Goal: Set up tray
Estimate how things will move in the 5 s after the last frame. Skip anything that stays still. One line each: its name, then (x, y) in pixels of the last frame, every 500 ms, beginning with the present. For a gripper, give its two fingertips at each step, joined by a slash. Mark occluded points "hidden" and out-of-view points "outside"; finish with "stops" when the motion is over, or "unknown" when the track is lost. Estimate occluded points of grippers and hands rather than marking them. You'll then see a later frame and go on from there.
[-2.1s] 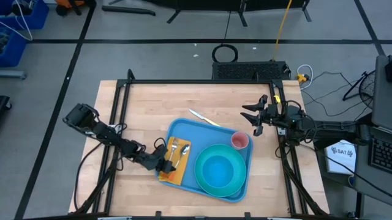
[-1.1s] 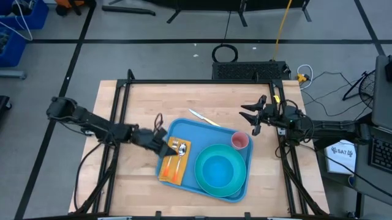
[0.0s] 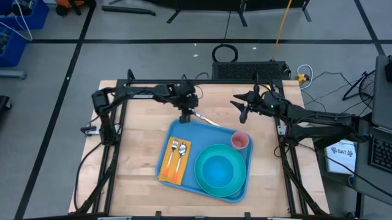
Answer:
robot's left gripper: (194, 108)/(194, 113) (200, 107)/(199, 112) (202, 112)/(201, 117) (201, 113)/(200, 118) (203, 114)/(202, 118) (197, 103)/(197, 108) (195, 104)/(195, 109) stops
robot's right gripper: (231, 101)/(233, 96) (231, 101)/(233, 97) (231, 101)/(233, 96) (223, 107)/(225, 102) (214, 116)/(216, 112) (208, 127)/(210, 123) (207, 126)/(208, 122) (209, 119)/(210, 115) (212, 122)/(213, 118) (212, 121)/(212, 120) (206, 114)/(206, 113)

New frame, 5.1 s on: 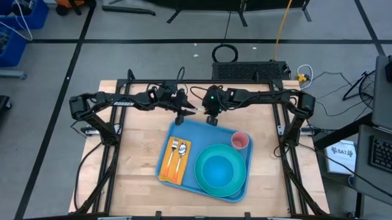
knife with cream handle: (206, 112) (198, 122) (189, 132) (190, 121) hidden (141, 117) stops
robot's left gripper: (196, 108)/(196, 113) (183, 108)/(184, 113) (174, 105)/(175, 110) (175, 105)/(177, 110) (174, 106)/(176, 111) (156, 112)/(159, 116) (142, 122)/(147, 124) (137, 124)/(142, 125) (134, 127)/(140, 127) stops
robot's right gripper: (205, 113)/(206, 111) (202, 116)/(202, 114) (198, 137)/(198, 136) (190, 117)/(191, 116) (183, 113)/(183, 112) (184, 116)/(184, 116) (190, 110)/(191, 107) (205, 103)/(208, 95) (225, 102)/(229, 94) stops

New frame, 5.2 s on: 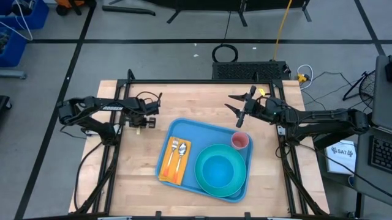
knife with cream handle: (141, 117) (150, 126) (159, 139) (165, 149) (169, 157) (165, 157) (171, 155) stops
fork with orange handle: (171, 158) (171, 158) (171, 158) (171, 158) (173, 157) (184, 155) (190, 157) stops
robot's left gripper: (137, 128)/(139, 129) (145, 127)/(148, 128) (155, 146)/(157, 147) (161, 163)/(164, 164) (163, 167)/(166, 168) (158, 166)/(160, 166) (164, 167)/(166, 168) (161, 166)/(169, 170) (168, 147)/(176, 153) (181, 139)/(187, 145) (178, 143)/(184, 149)
robot's right gripper: (225, 104)/(228, 96) (225, 103)/(228, 96) (225, 102)/(229, 95) (225, 102)/(229, 95) (225, 102)/(229, 95) (225, 102)/(229, 95) (225, 102)/(229, 95) (225, 104)/(228, 98) (213, 112)/(215, 105) stops

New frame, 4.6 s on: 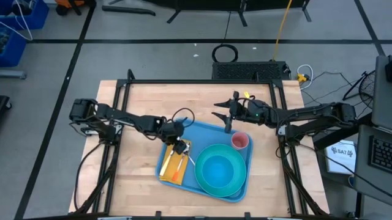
fork with orange handle: (190, 158) (190, 158) (190, 158) (191, 160) (189, 162) (177, 168) (172, 164) (168, 161) (170, 162) (172, 163) (173, 164)
robot's left gripper: (179, 141)/(185, 147) (178, 143)/(184, 149) (181, 145)/(185, 151) (184, 148)/(184, 148) (181, 146)/(181, 146) (169, 149)/(169, 149) (167, 141)/(167, 141) (161, 137)/(161, 137) (164, 143)/(164, 143) (172, 141)/(172, 141) (179, 139)/(179, 139)

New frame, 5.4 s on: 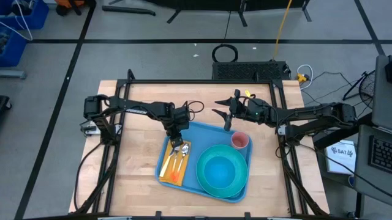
robot's left gripper: (180, 141)/(180, 142) (183, 140)/(183, 142) (184, 136)/(185, 139) (185, 138)/(185, 141) (185, 142)/(186, 145) (185, 143)/(185, 143) (187, 142)/(187, 143) (188, 140)/(188, 140) (185, 138)/(185, 138) (186, 138)/(186, 138) (188, 136)/(188, 136)

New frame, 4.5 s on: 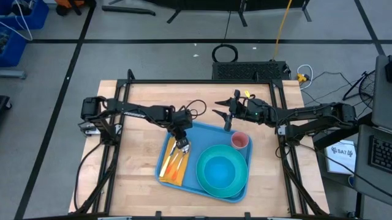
robot's left gripper: (186, 138)/(186, 138) (188, 136)/(188, 136) (188, 139)/(188, 139) (186, 136)/(186, 136) (185, 136)/(185, 136) (184, 138)/(184, 138) (183, 136)/(185, 138) (173, 122)/(175, 125) (162, 124)/(163, 127) (159, 126)/(160, 129) (160, 129)/(160, 133)
robot's right gripper: (213, 109)/(215, 103) (213, 109)/(215, 103) (213, 109)/(215, 103) (213, 109)/(215, 103) (213, 110)/(215, 103) (212, 111)/(214, 104) (212, 111)/(214, 105) (235, 114)/(235, 107) (253, 112)/(255, 106) (252, 121)/(252, 115) (247, 125)/(247, 119)

